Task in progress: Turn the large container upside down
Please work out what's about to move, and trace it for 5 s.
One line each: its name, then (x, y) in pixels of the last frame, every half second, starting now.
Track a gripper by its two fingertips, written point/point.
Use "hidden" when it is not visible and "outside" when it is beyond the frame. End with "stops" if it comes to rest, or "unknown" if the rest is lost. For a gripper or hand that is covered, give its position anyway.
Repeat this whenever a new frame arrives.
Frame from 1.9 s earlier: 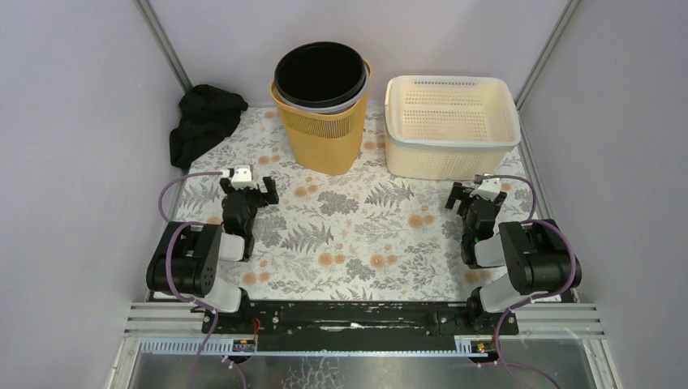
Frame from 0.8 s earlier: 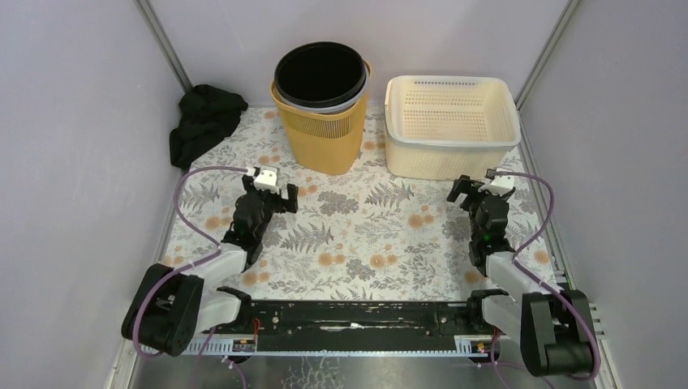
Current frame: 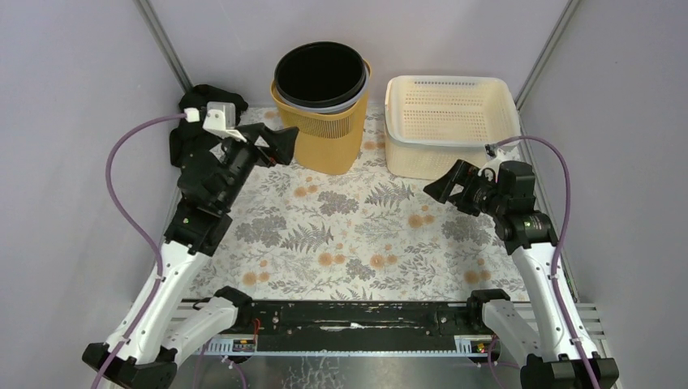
large cream plastic basket: (451, 127) (451, 127) (451, 127) (452, 127) (454, 126) (455, 126) (455, 126) (455, 127) (453, 141) (445, 165) (417, 204)
white perforated basket: (451, 116) (451, 116) (451, 116) (452, 116) (454, 116) (456, 115) (456, 115) (455, 116) (454, 132) (446, 157) (418, 198)
robot's left gripper: (265, 124)/(297, 127) (270, 142)/(299, 133) (276, 163)/(305, 155) (278, 175)/(307, 168) (277, 181)/(307, 174) (278, 184)/(307, 177) (280, 186)/(309, 180) (280, 188)/(309, 182) (281, 189)/(309, 183) (281, 195)/(309, 189) (281, 206)/(308, 199)
robot's right gripper: (426, 188)/(447, 197) (425, 166)/(447, 176) (425, 127)/(444, 136) (398, 119)/(415, 123) (394, 123)/(405, 124) (399, 122)/(403, 122) (396, 123)/(416, 123) (414, 103)/(432, 107) (418, 151)/(431, 154) (402, 193)/(415, 193) (377, 249)/(390, 246)

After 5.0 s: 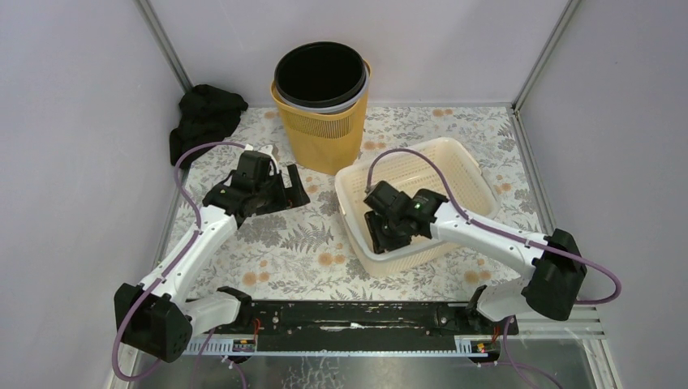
large cream plastic basket: (415, 206) (389, 228) (388, 228) (388, 228) (389, 228) (392, 229) (398, 224) (407, 217) (419, 212) (425, 210) (425, 210)
white perforated basket: (416, 201) (389, 224) (388, 225) (388, 226) (389, 226) (393, 225) (399, 219) (408, 210) (419, 205) (426, 203) (426, 203)
robot's left gripper: (281, 205)/(308, 199) (281, 205)/(308, 199) (281, 205)/(308, 198) (284, 203)/(311, 196) (289, 201)/(316, 195) (293, 203)/(319, 196) (299, 226)/(325, 221) (315, 243)/(342, 240) (334, 248)/(361, 248) (339, 230)/(368, 233) (333, 231)/(362, 232)
robot's right gripper: (375, 252)/(388, 249) (355, 284)/(367, 277) (350, 239)/(366, 232) (350, 177)/(382, 179) (403, 195)/(424, 200) (409, 184)/(421, 187) (396, 164)/(408, 165) (389, 160)/(401, 159) (413, 167)/(429, 167) (427, 162)/(456, 164) (405, 157)/(433, 161)

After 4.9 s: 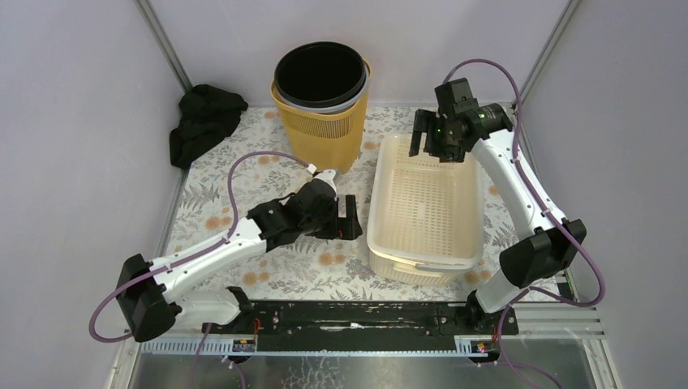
large cream plastic basket: (425, 210) (429, 210) (441, 211) (441, 211) (441, 211) (441, 211) (441, 211) (446, 210) (451, 209) (458, 207) (458, 207)
white perforated basket: (426, 203) (430, 203) (442, 203) (442, 203) (442, 203) (442, 203) (442, 202) (447, 201) (454, 198) (461, 196) (465, 184)
robot's left gripper: (332, 229)/(361, 231) (345, 235)/(373, 237) (352, 238)/(381, 241) (319, 235)/(348, 234) (310, 236)/(338, 234) (310, 237)/(338, 235) (310, 241)/(339, 238) stops
robot's right gripper: (411, 155)/(439, 160) (397, 165)/(426, 169) (401, 180)/(427, 182) (384, 194)/(411, 193) (381, 198)/(400, 196) (387, 197)/(392, 196) (387, 196)/(392, 196) (392, 196)/(397, 196) (397, 201)/(416, 198) (405, 200)/(410, 200) (417, 178)/(422, 178)

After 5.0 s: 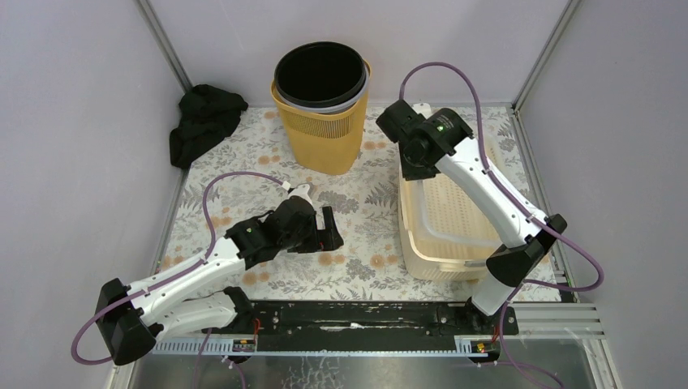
white perforated basket: (466, 183) (444, 170) (405, 158) (366, 146) (353, 159) (341, 173) (340, 185) (342, 192) (341, 197) (330, 200) (296, 201)
robot's left gripper: (314, 243)/(342, 241) (314, 243)/(342, 241) (311, 238)/(339, 235) (302, 224)/(330, 220) (284, 215)/(311, 208) (267, 222)/(295, 213) (255, 234)/(284, 221) (246, 238)/(273, 224) (243, 238)/(270, 223) (235, 232)/(261, 217) (233, 234)/(259, 219)
robot's right gripper: (418, 176)/(422, 176) (414, 152)/(419, 152) (395, 150)/(399, 150) (374, 141)/(377, 141) (349, 150)/(352, 151) (342, 154)/(344, 155) (343, 161)/(345, 163) (344, 166)/(347, 168) (344, 167)/(346, 169) (335, 168)/(338, 170) (297, 174)/(299, 176)

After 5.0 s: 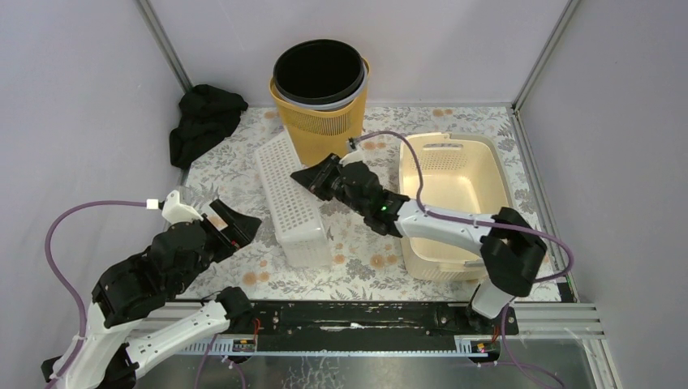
white perforated basket: (294, 201) (269, 198) (252, 194) (252, 205) (257, 217) (256, 218) (255, 220) (252, 224) stops
robot's right gripper: (293, 175)/(295, 176) (262, 173)/(264, 174) (254, 168)/(255, 170) (258, 175)/(260, 177) (278, 189)/(279, 191) (279, 190)/(280, 191) (279, 191)/(281, 195) (281, 198)/(286, 204) (286, 205)/(292, 211) (289, 208)/(295, 214) (291, 209)/(297, 214)

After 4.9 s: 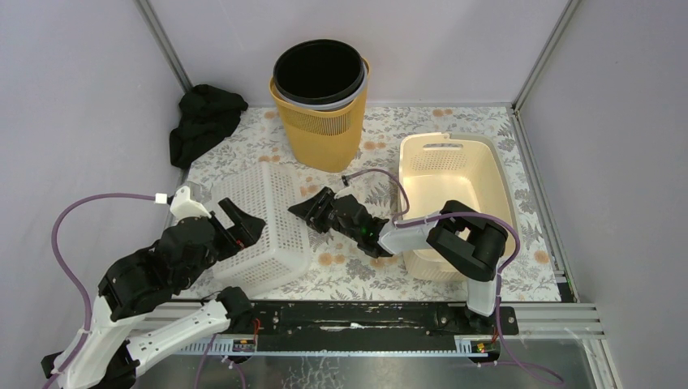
white perforated basket: (253, 228) (256, 231) (261, 236) (267, 241) (269, 243) (269, 243) (267, 243) (258, 231) (254, 223) stops
robot's left gripper: (235, 233)/(263, 221) (237, 234)/(266, 222) (253, 236)/(283, 226) (266, 244)/(295, 235) (270, 250)/(300, 241) (271, 252)/(299, 242) (270, 252)/(298, 241) (265, 245)/(294, 232) (262, 243)/(290, 229) (267, 234)/(294, 221) (279, 228)/(307, 219)
robot's right gripper: (291, 208)/(297, 214) (293, 211)/(300, 217) (299, 214)/(306, 220) (308, 220)/(318, 227) (324, 233)/(336, 240) (319, 240)/(327, 242) (299, 270)/(305, 269) (279, 270)/(286, 269) (277, 256)/(289, 255) (286, 248)/(308, 242) (313, 234)/(338, 224)

